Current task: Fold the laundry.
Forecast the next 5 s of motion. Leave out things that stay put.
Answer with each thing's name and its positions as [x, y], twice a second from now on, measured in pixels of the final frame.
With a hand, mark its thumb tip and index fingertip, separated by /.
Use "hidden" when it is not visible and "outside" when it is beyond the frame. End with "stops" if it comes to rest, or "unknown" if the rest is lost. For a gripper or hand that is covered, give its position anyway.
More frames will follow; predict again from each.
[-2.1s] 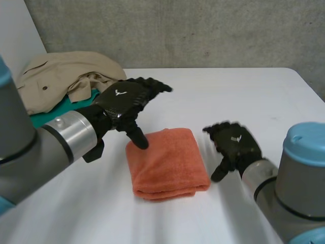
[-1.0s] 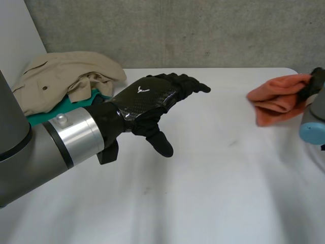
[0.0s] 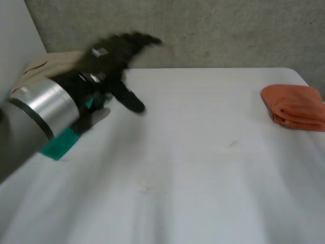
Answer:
khaki shorts: [66, 80] [67, 80] [79, 35] [180, 154] [183, 170] [181, 162] [197, 164] [202, 162] [200, 158] [193, 123] [178, 42]
left robot hand: [141, 110]/[160, 42] [62, 97]/[66, 61] outside [162, 127]/[174, 88] [123, 157]/[136, 106] [135, 139]/[144, 113] [209, 164]/[246, 111] [207, 163]/[246, 105] [154, 145]/[177, 96] [118, 102]/[130, 68] [106, 23]/[114, 12]
right robot hand: outside [232, 155]/[215, 109] [245, 147]/[233, 101] [264, 135]/[258, 86] [256, 142]/[245, 92] [259, 146]/[246, 97] [293, 133]/[288, 86] [278, 123]/[273, 83] [229, 115]/[222, 87] [200, 110]/[191, 89] outside

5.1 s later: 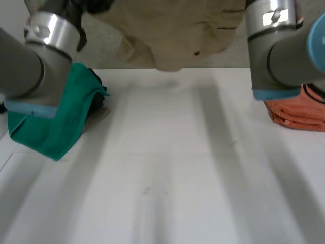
khaki shorts: [175, 25] [153, 127] [156, 130] [156, 137] [155, 148] [161, 163] [171, 184] [175, 141] [174, 84] [169, 79] [168, 139]
left robot hand: [104, 7]/[111, 1] [115, 171]/[128, 128] [105, 155]/[119, 128] [106, 181]/[119, 161] [96, 211]/[110, 198] [96, 207]/[106, 197] [103, 235]/[115, 229] [107, 139]/[117, 131] [103, 54]/[109, 43] [95, 71]/[105, 52] [101, 137]/[122, 104]
right robot hand: outside [214, 156]/[201, 136] [230, 152]/[216, 115] [231, 170]/[219, 142] [236, 170]/[224, 156] [242, 187]/[231, 173] [263, 224]/[245, 209] [253, 141]/[240, 124] [239, 59]/[232, 41] [236, 71]/[230, 54] [240, 149]/[232, 136]

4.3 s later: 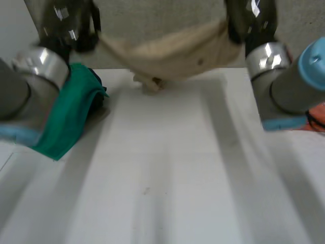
khaki shorts: [170, 55] [168, 115] [167, 175] [167, 175] [165, 173] [163, 171] [162, 170] [164, 175] [168, 181] [165, 168] [164, 163]
left robot hand: [93, 45]/[99, 32] [99, 110]/[115, 84] [105, 176]/[132, 136] [118, 147]/[129, 129] [110, 168]/[124, 142] [101, 188]/[119, 155] [100, 227]/[125, 197] [112, 243]/[135, 228] [122, 232]/[134, 227] [122, 174]/[136, 148] [135, 189]/[154, 156]
right robot hand: [235, 40]/[230, 21] [239, 117]/[231, 103] [243, 195]/[233, 185] [240, 193]/[229, 182] [238, 188]/[228, 177] [237, 184]/[226, 172] [235, 180]/[225, 168] [243, 192]/[231, 180] [255, 209]/[237, 196] [228, 148]/[218, 134] [222, 128]/[214, 112]

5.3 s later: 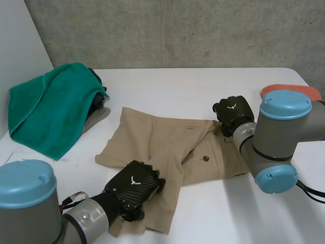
khaki shorts: [165, 164] [166, 150] [167, 141] [168, 142] [170, 141] [176, 140] [183, 139] [182, 143] [179, 149] [186, 146] [227, 107]
left robot hand: [142, 217]/[160, 189] [127, 155]/[137, 140] [121, 119]/[128, 99] [122, 126]/[131, 100] [116, 132]/[123, 116] [111, 123]/[119, 91] [107, 113]/[115, 66] [119, 113]/[132, 62] [135, 116]/[154, 63] [150, 117]/[175, 62] [158, 113]/[188, 51]
right robot hand: [225, 133]/[217, 116] [225, 119]/[220, 103] [225, 113]/[219, 87] [228, 130]/[218, 87] [226, 149]/[212, 110] [204, 152]/[186, 121] [182, 154]/[159, 132] [188, 156]/[163, 127] [200, 158]/[174, 119] [217, 152]/[192, 107] [255, 116]/[240, 80]

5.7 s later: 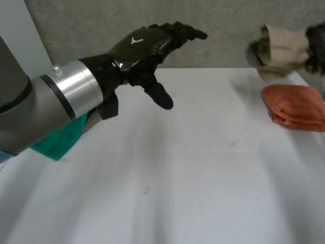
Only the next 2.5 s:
khaki shorts: [286, 52] [295, 82] [299, 94] stops
green towel: [54, 110] [54, 110] [54, 110] [56, 105] [62, 96] [69, 93]
left robot hand: [170, 106]/[206, 37] [174, 112]/[211, 44] [111, 66]/[123, 19] [54, 67]/[58, 30] [105, 83]/[113, 59] [177, 99]/[190, 55]
right robot hand: [309, 67]/[306, 43] outside outside [270, 83]/[253, 34] [260, 125]/[246, 81] [265, 123]/[253, 77]

